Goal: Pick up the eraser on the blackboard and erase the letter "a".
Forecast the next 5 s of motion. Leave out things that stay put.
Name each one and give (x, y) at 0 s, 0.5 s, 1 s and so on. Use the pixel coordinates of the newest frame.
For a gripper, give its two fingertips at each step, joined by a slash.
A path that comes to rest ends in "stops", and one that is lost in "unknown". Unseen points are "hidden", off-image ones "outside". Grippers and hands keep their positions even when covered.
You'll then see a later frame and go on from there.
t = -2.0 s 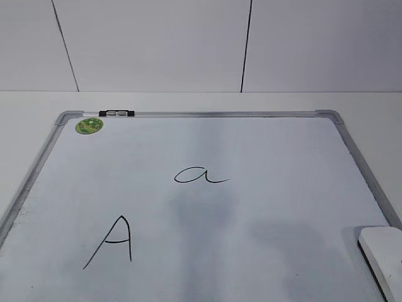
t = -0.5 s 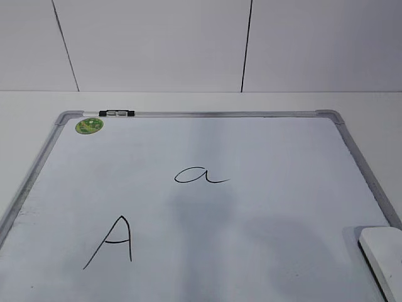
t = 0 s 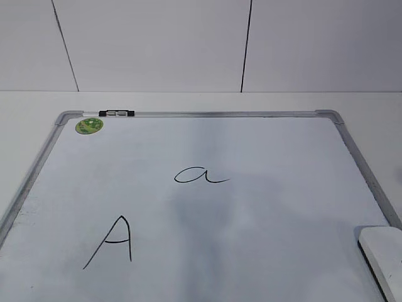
robot's right gripper: outside outside outside outside outside outside outside (398, 268)/outside (390, 276)/outside (388, 274)/outside (388, 273)/outside

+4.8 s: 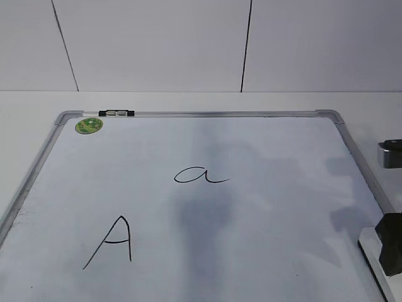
white board eraser: (393, 267) (393, 267) (393, 267) (393, 267) (393, 267) (393, 267) (393, 267) (393, 267) (397, 266) (400, 269) (401, 256)
robot's right gripper: (388, 273)/outside (387, 273)/outside (384, 276)/outside (380, 275)/outside (375, 283)/outside (377, 284)/outside (378, 284)/outside (379, 285)/outside (384, 283)/outside (390, 279)/outside (399, 276)/outside

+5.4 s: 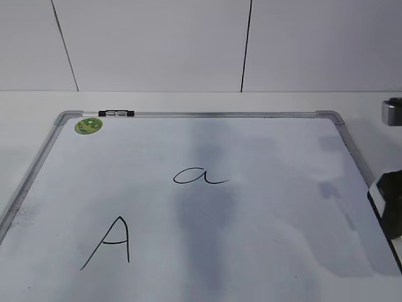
white board eraser: (401, 226) (384, 211) (368, 196) (339, 182) (317, 172) (314, 171) (289, 171) (236, 176) (227, 176) (195, 193) (206, 186)
robot's left gripper: outside outside (8, 164)/(26, 164) (23, 175)/(36, 175) (28, 179)/(37, 179) (33, 179)/(36, 179) stops
robot's right gripper: (391, 238)/outside (387, 228)/outside (358, 204)/(398, 196) (302, 173)/(338, 164) (292, 171)/(327, 161) (291, 170)/(326, 160) (259, 164)/(291, 153) (208, 174)/(236, 163) (203, 177)/(231, 166) (168, 200)/(196, 182) (179, 192)/(207, 174)

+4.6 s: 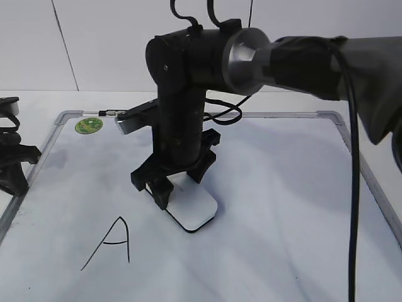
white board eraser: (183, 199) (215, 180) (246, 158) (293, 160) (345, 181) (366, 183) (367, 183) (364, 185) (359, 187) stops
robot's right gripper: (157, 208)/(186, 188) (202, 177)/(229, 163) (225, 161)/(252, 150) (255, 145)/(287, 133) (334, 189)/(373, 184) (341, 178)/(380, 175) (343, 179)/(383, 177) (341, 185)/(379, 181) (337, 184)/(377, 180) (336, 183)/(378, 178) (361, 167)/outside

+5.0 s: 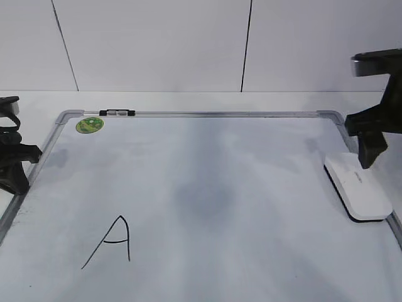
robot's left gripper: (35, 178)/(37, 178) (28, 166)/(46, 165) (1, 139)/(23, 139) outside outside outside stops
robot's right gripper: (364, 166)/outside (384, 146)/outside outside outside outside stops

